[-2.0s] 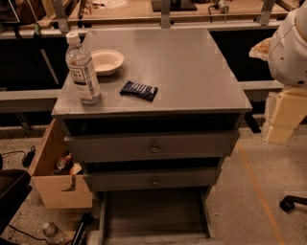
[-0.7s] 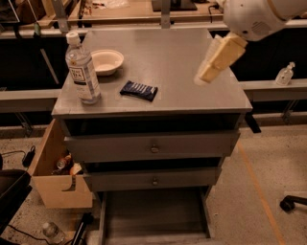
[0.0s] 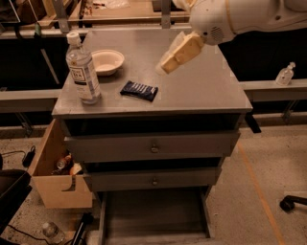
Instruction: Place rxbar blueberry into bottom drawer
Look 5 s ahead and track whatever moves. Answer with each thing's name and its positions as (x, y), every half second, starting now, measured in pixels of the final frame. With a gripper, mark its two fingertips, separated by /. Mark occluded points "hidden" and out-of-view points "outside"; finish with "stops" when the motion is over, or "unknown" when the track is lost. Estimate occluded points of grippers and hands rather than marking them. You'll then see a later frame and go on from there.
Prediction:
robot gripper: (160, 71)/(174, 1) (149, 72)/(166, 10) (147, 76)/(164, 19) (148, 93)/(166, 45) (146, 100)/(164, 56) (144, 102)/(161, 64) (141, 104)/(157, 71) (136, 102)/(153, 73) (134, 98)/(149, 75) (137, 90)/(145, 77) (139, 88)/(143, 78)

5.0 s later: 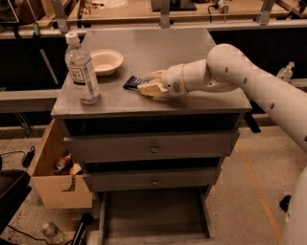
dark blue snack bar: (141, 86) (141, 86) (141, 86) (141, 86) (141, 86) (141, 86) (139, 85) (141, 67) (148, 59) (159, 91) (180, 137)
robot gripper: (139, 88)/(143, 78) (139, 88)/(143, 78) (139, 88)/(143, 78) (139, 88)/(143, 78) (139, 88)/(143, 78) (139, 88)/(143, 78) (135, 86)/(141, 76) (138, 70)/(145, 58) (144, 63)/(153, 49) (153, 97)/(162, 79) (175, 144)/(182, 126)

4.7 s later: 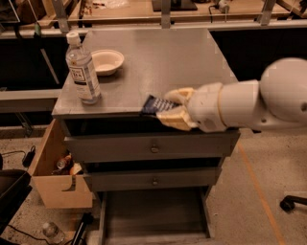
dark blue snack bar: (163, 109) (188, 151) (201, 170) (203, 182) (194, 204) (185, 213) (179, 213) (175, 211) (174, 209) (174, 215) (174, 221)
robot gripper: (157, 115)/(165, 97) (184, 158)/(190, 140) (198, 177)/(203, 159) (200, 188)/(205, 172) (192, 210)/(197, 196) (184, 216)/(187, 204) (178, 217)/(181, 206) (175, 214)/(177, 204) (173, 212)/(176, 203) (172, 215)/(175, 204) (170, 219)/(174, 205)

